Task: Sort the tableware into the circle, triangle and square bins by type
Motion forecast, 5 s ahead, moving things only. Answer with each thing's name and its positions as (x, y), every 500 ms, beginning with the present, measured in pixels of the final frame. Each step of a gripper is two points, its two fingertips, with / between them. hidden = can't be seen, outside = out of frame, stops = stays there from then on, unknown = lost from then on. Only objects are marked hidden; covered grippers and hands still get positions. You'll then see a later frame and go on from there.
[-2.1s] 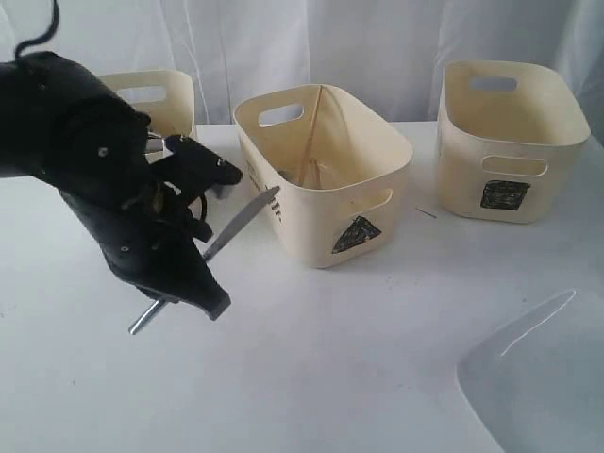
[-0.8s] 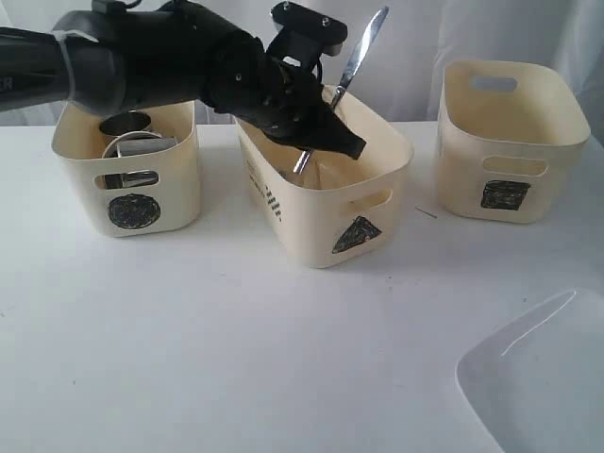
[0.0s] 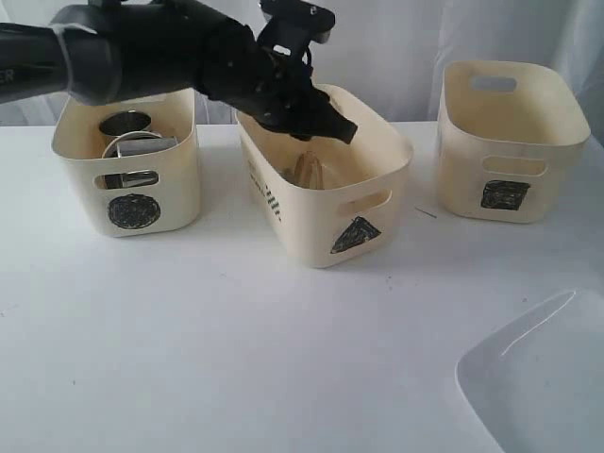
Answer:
robot's left gripper: (303, 122)/(332, 133) (226, 104)/(261, 118) (102, 201)/(140, 222) (27, 270)/(64, 292) (22, 271)/(59, 293) outside/(14, 355) outside/(10, 401) outside outside outside outside

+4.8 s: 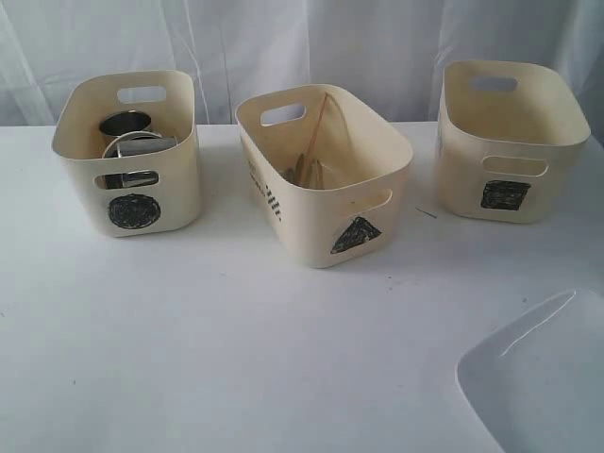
robot's right gripper: outside outside outside outside outside outside (570, 368)/(572, 365) (511, 445)/(552, 381) outside/(487, 398) (455, 445)/(490, 388) (473, 425)/(493, 396)

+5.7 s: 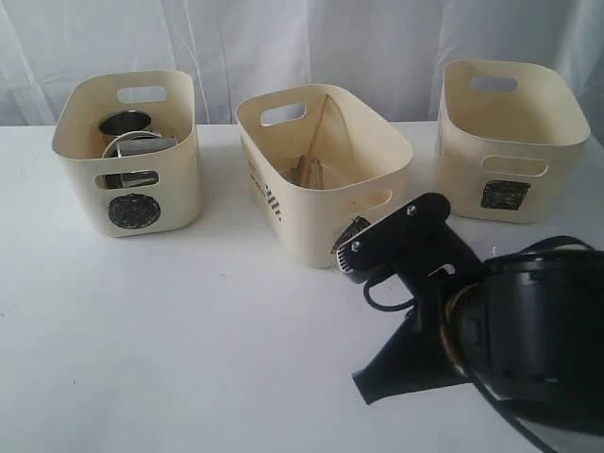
white square plate: hidden hidden hidden (481, 195) (503, 125) (518, 59) (506, 29) (497, 52) (490, 79) (482, 101) (479, 113)
robot's right gripper: (422, 336)/(427, 333) (423, 286)/(428, 283) (406, 231)/(411, 229) (388, 136)/(393, 132) (394, 28)/(399, 24) outside outside outside (434, 39)/(437, 37) (424, 17)/(444, 6) outside

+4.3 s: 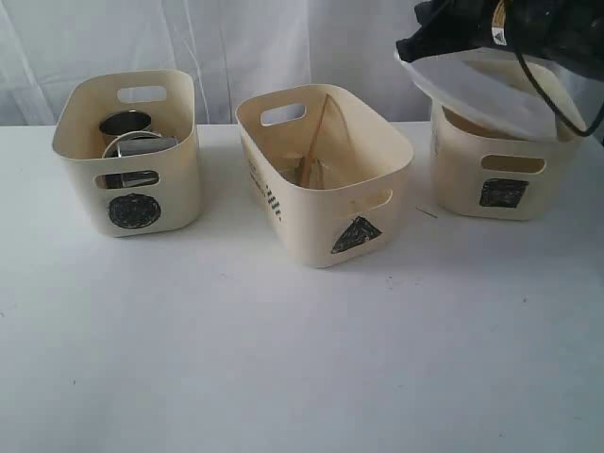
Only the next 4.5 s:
white square plate: (483, 96) (480, 108) (479, 113) stops
robot's right gripper: (422, 29)/(440, 19) outside outside outside outside outside outside outside stops

